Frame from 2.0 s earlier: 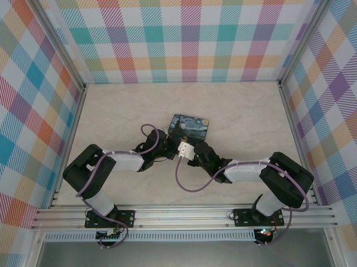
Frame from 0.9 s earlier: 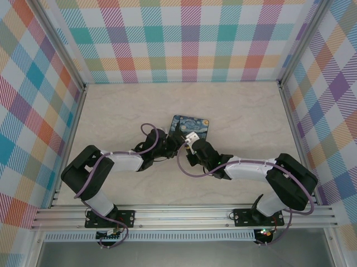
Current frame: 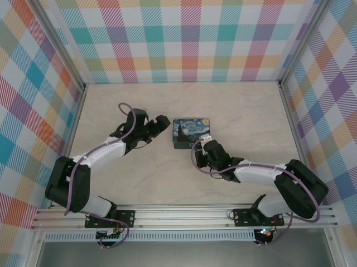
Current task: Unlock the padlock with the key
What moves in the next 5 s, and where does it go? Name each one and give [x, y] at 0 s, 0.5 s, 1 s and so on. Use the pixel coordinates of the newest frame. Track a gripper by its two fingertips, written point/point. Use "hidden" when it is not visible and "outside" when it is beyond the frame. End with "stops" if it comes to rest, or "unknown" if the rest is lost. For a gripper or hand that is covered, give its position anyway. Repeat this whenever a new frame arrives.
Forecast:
robot's left gripper: [157, 133]/[168, 123] [166, 136]/[176, 130] [163, 139]/[173, 134] [157, 146]/[167, 140] stops
robot's right gripper: [197, 152]/[197, 152] [201, 152]/[201, 152] [202, 154]/[202, 154] [201, 155]/[202, 155] [203, 157]/[206, 158] [202, 153]/[211, 154] [196, 146]/[204, 147] [192, 146]/[199, 147] [192, 147]/[197, 148] [193, 147]/[197, 147] [194, 148]/[200, 149]

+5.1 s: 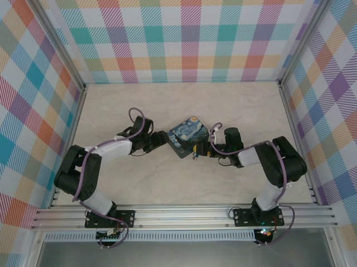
robot's left gripper: [156, 145]/[167, 140] [156, 145]/[167, 140] [156, 145]/[167, 140] [156, 145]/[167, 140] [156, 145]/[167, 140] [155, 148]/[165, 142] [155, 149]/[165, 144] [154, 148]/[165, 142] [156, 144]/[168, 137] [162, 143]/[175, 137] [162, 143]/[175, 136]

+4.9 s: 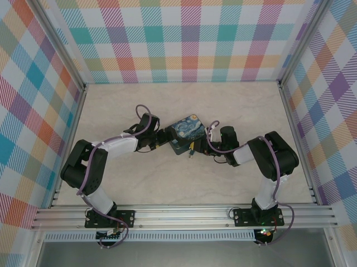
small blue padlock with key: [192, 151] [191, 151] [192, 151] [193, 150] [195, 148] [203, 150] [206, 154] [202, 163] [199, 170] stops
robot's left gripper: [162, 143]/[175, 136] [162, 143]/[175, 136] [162, 143]/[175, 136] [160, 144]/[173, 138] [160, 144]/[173, 138] [159, 144]/[172, 137] [155, 139]/[170, 132] [134, 132]/[151, 125] [125, 137]/[142, 130] stops
robot's right gripper: [190, 146]/[193, 147] [191, 147]/[193, 148] [193, 148]/[193, 148] [196, 147]/[196, 147] [198, 143]/[198, 143] [205, 145]/[206, 145] [210, 146]/[210, 146] [203, 160]/[203, 160] [199, 166]/[199, 166] [199, 167]/[199, 167] [197, 164]/[200, 165]

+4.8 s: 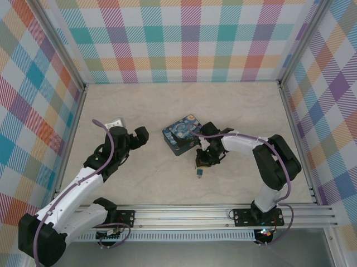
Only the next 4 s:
robot's left gripper: [124, 137]/[142, 130] [122, 139]/[141, 132] [115, 139]/[134, 131] [109, 137]/[129, 130] [103, 137]/[125, 134] [107, 137]/[128, 135] [110, 139]/[131, 138] [116, 134]/[136, 134] [113, 130]/[132, 129]
robot's right gripper: [198, 167]/[198, 167] [198, 156]/[203, 155] [208, 144]/[217, 143] [226, 140]/[242, 140] [240, 138]/[261, 142] [246, 138]/[265, 143] [239, 132]/[258, 134] [239, 126]/[258, 128] [239, 126]/[258, 128]

